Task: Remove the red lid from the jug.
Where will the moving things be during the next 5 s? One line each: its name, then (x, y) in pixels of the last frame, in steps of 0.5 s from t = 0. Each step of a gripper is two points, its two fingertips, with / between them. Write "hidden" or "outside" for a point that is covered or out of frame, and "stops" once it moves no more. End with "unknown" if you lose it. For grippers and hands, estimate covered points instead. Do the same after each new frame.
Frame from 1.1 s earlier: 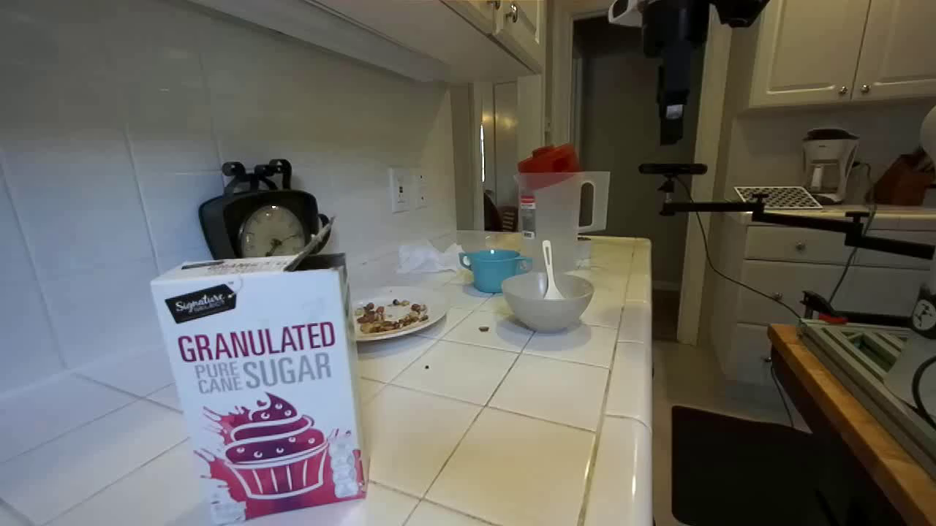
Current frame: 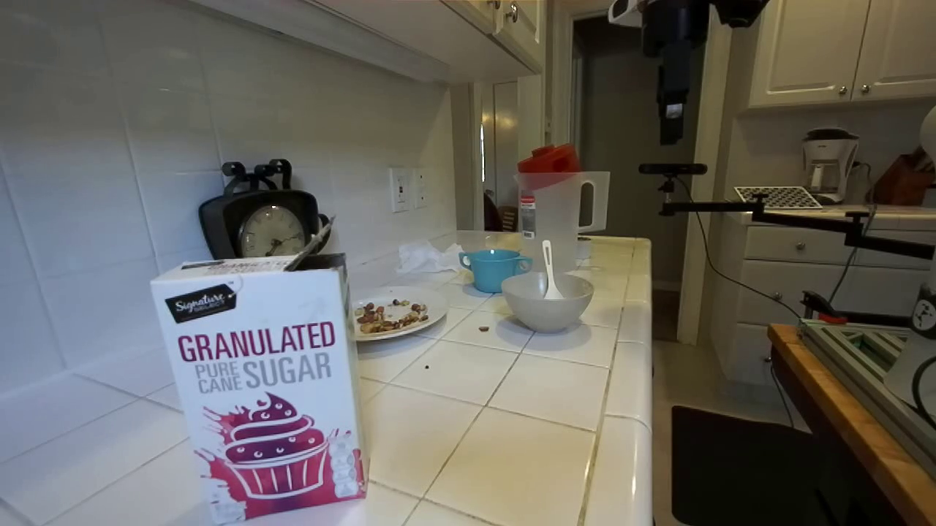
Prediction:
gripper: (666, 145)/(671, 141) (609, 112)/(592, 91) (576, 91)/(546, 80) (576, 85)/(540, 84) (569, 108)/(530, 103) (567, 128)/(529, 122) (566, 140)/(531, 136) (561, 134)/(531, 132) (559, 129)/(532, 130) (558, 143)/(534, 145) (553, 152)/(539, 153)

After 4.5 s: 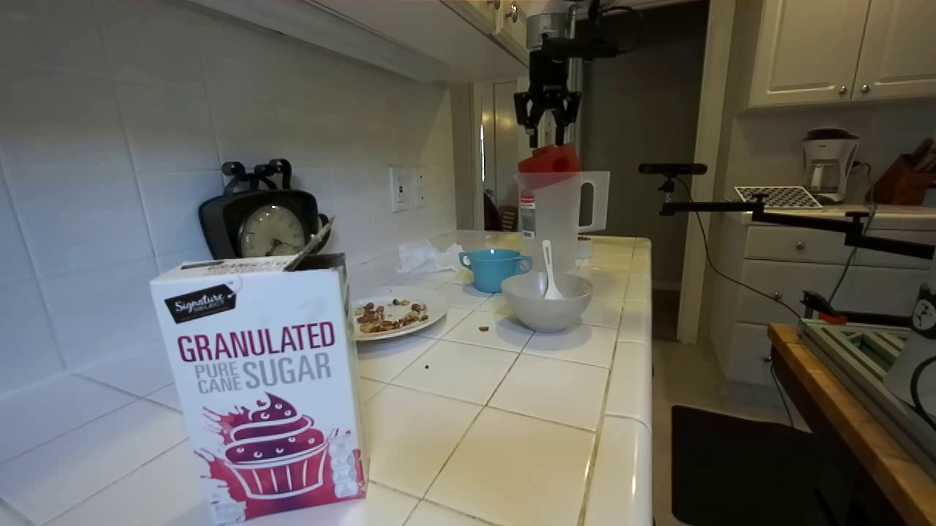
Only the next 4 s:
red lid: (550, 168) (547, 161) (544, 155) (540, 140) (536, 180) (542, 250) (630, 258) (627, 267) (629, 267)
white spoon: (550, 275) (550, 275) (550, 275) (550, 275) (533, 185) (510, 58) hidden hidden hidden
gripper: (558, 145)/(534, 147) (552, 152)/(540, 153) (552, 150)/(540, 152) (545, 122)/(533, 122) (538, 103)/(525, 99) (546, 116)/(534, 109) (551, 128)/(540, 121) stops

